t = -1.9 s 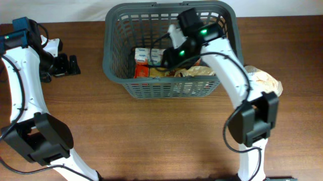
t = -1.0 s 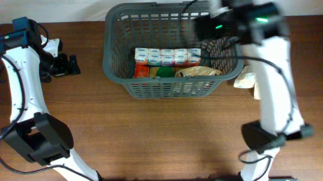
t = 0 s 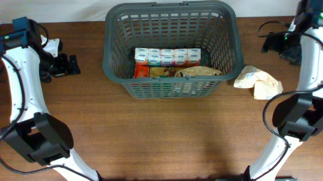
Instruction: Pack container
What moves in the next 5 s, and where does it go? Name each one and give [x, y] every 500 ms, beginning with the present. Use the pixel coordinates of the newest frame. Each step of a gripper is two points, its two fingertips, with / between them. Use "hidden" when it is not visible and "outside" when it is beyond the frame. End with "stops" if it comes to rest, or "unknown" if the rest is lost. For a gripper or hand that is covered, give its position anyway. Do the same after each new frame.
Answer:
beige plastic pouch: [259, 82] [259, 82] [259, 84] [260, 83] [272, 48] [262, 19] [175, 25] [145, 49] [132, 65] stops
robot's right gripper: [262, 53]/[286, 63] [254, 67]/[277, 68] [251, 75]/[272, 74] [254, 91]/[256, 91] [265, 68]/[265, 68] [261, 5]/[262, 5] [162, 26]/[162, 26] [141, 54]/[141, 54] [128, 75]/[145, 66] [160, 44]/[182, 34] [228, 41]/[266, 28]

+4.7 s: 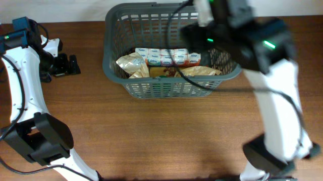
robot's right gripper: [184, 35]/[211, 23] [270, 77]/[312, 64] [301, 129]/outside [306, 126]/outside outside [263, 104]/[299, 109] [240, 116]/[268, 118] [245, 116]/[273, 121] [242, 118]/[269, 123] stops

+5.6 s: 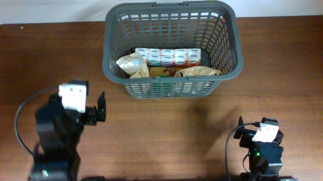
robot's left gripper: [69, 91]/[101, 94] [73, 102]/[105, 104] [83, 109]/[112, 111] [89, 110]/[117, 114] stops

